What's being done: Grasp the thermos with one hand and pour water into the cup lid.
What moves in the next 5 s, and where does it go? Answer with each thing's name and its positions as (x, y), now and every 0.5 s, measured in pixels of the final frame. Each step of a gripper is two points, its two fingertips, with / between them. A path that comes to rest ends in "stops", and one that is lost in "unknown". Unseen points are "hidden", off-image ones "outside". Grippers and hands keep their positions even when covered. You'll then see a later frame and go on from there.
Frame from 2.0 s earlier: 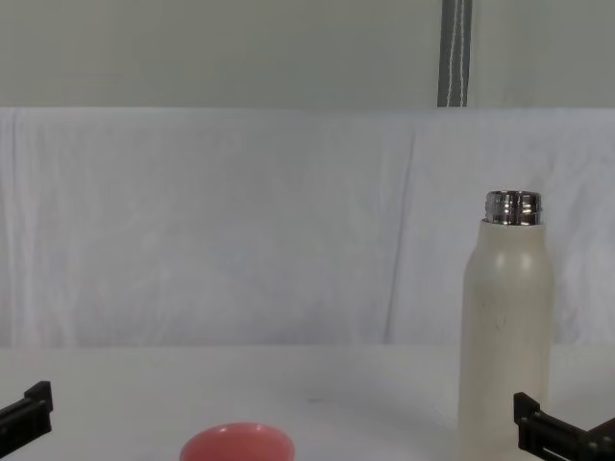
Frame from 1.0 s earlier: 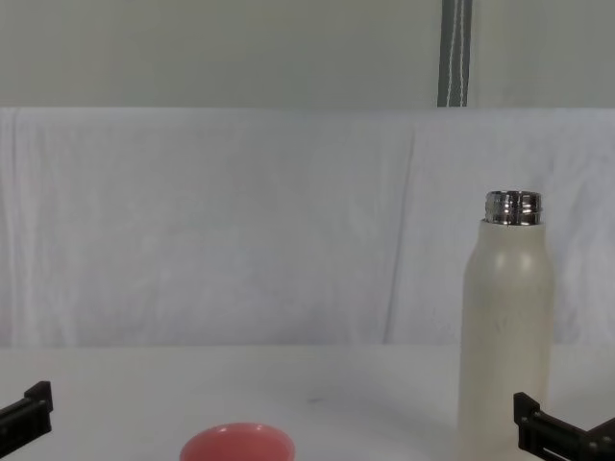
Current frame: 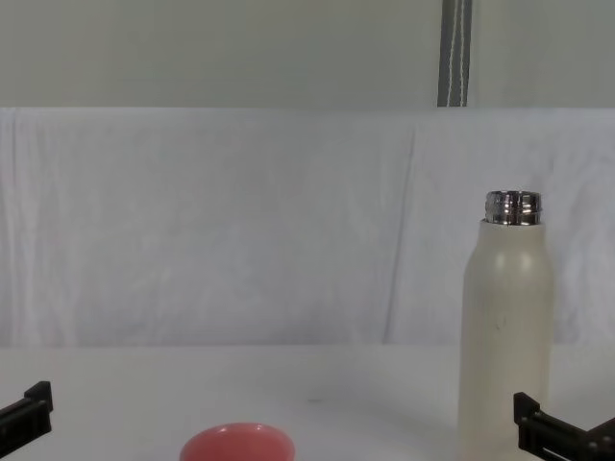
robot's right gripper: (516, 394)/outside (516, 394)/outside (516, 394)/outside (512, 386)/(610, 371) (498, 370)/(589, 358) (491, 363)/(576, 356) (484, 351)/(565, 348) (478, 349)/(557, 346) (467, 351)/(543, 349) (458, 354)/(533, 352) (459, 355)/(534, 353)

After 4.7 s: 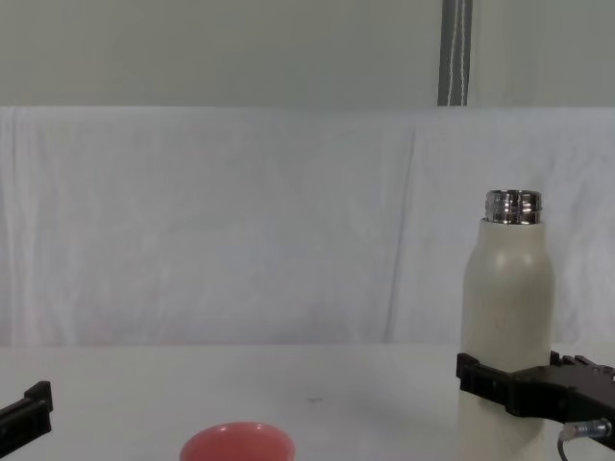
cream thermos bottle: (506, 344) (507, 343) (508, 343) (506, 337) (502, 322) (497, 307) (482, 304) (454, 326) (433, 343) (424, 347) (421, 347)
robot's right gripper: (459, 355)/(533, 354) (461, 355)/(532, 353) (462, 355)/(533, 353) (463, 344)/(534, 342) (471, 323)/(545, 308) (469, 326)/(543, 288) (452, 346)/(519, 287) (440, 375)/(496, 300) (431, 397)/(472, 311) (433, 393)/(468, 306) (428, 387)/(457, 297)

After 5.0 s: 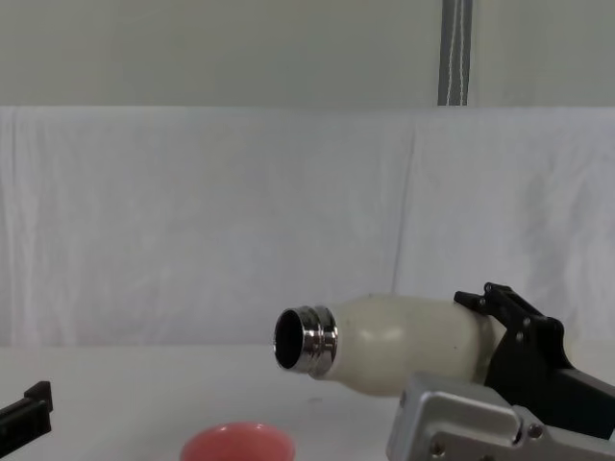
cream thermos bottle: (421, 347) (414, 346) (408, 345) (399, 341) (391, 338) (388, 337) (389, 335) (391, 335) (393, 338) (393, 342) (395, 345)
robot's right gripper: (428, 387)/(457, 297) (421, 382)/(446, 293) (417, 379)/(439, 289) (411, 372)/(430, 281) (401, 370)/(417, 279) (400, 369)/(416, 278) (401, 368)/(417, 277) (404, 368)/(419, 278) (405, 369)/(420, 279) (406, 375)/(421, 285) (408, 376)/(422, 286)

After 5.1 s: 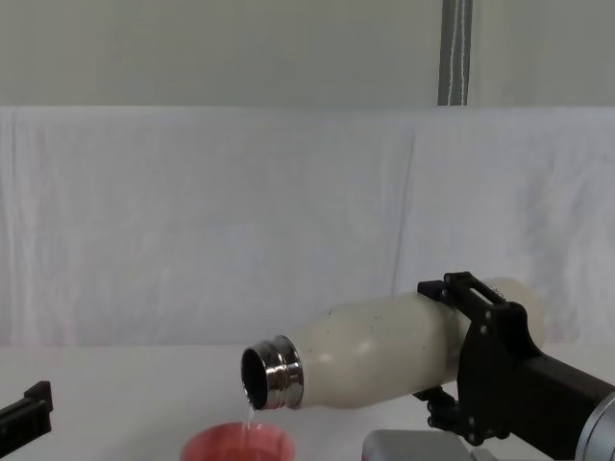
cream thermos bottle: (395, 346) (392, 348) (391, 347) (390, 347) (390, 352) (396, 336) (423, 305) (461, 275) (480, 271) (495, 273) (502, 286)
robot's right gripper: (407, 377)/(421, 286) (405, 379)/(418, 288) (405, 378)/(417, 288) (404, 378)/(417, 287) (402, 387)/(418, 296) (405, 380)/(433, 289) (419, 344)/(472, 265) (436, 319)/(503, 261) (452, 298)/(526, 259) (455, 293)/(527, 275) (455, 305)/(523, 297)

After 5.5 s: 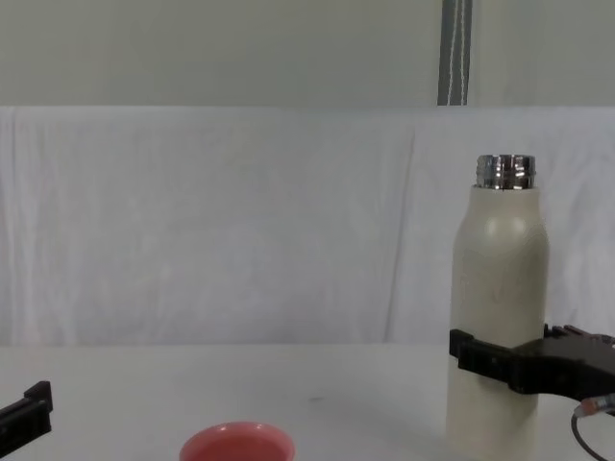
cream thermos bottle: (498, 313) (499, 329) (496, 338) (494, 342) stops
robot's right gripper: (452, 332)/(520, 325) (453, 347)/(521, 341) (450, 353)/(518, 348) (448, 358)/(517, 352) (449, 358)/(518, 353) (450, 358)/(518, 353) (449, 358)/(517, 353) (447, 357)/(519, 352) (447, 358)/(519, 352) (449, 361)/(521, 356) (449, 363)/(520, 358)

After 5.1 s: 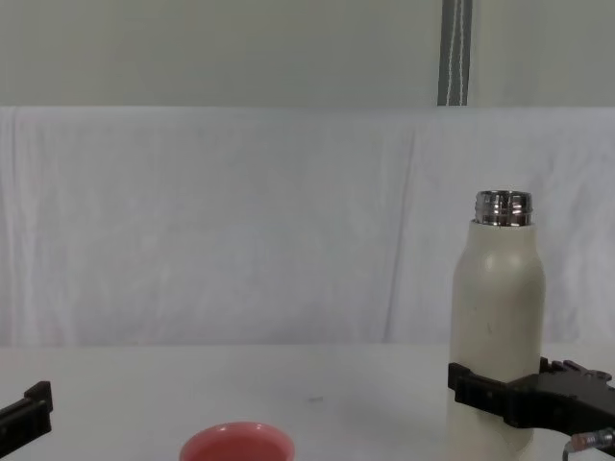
robot's right gripper: (449, 366)/(520, 360) (456, 381)/(528, 374) (462, 389)/(535, 382) (480, 388)/(556, 381) (494, 367)/(575, 357) (504, 368)/(592, 353) (482, 359)/(571, 343) (472, 368)/(561, 351) (470, 366)/(559, 348) (469, 367)/(558, 348) (480, 371)/(570, 352)

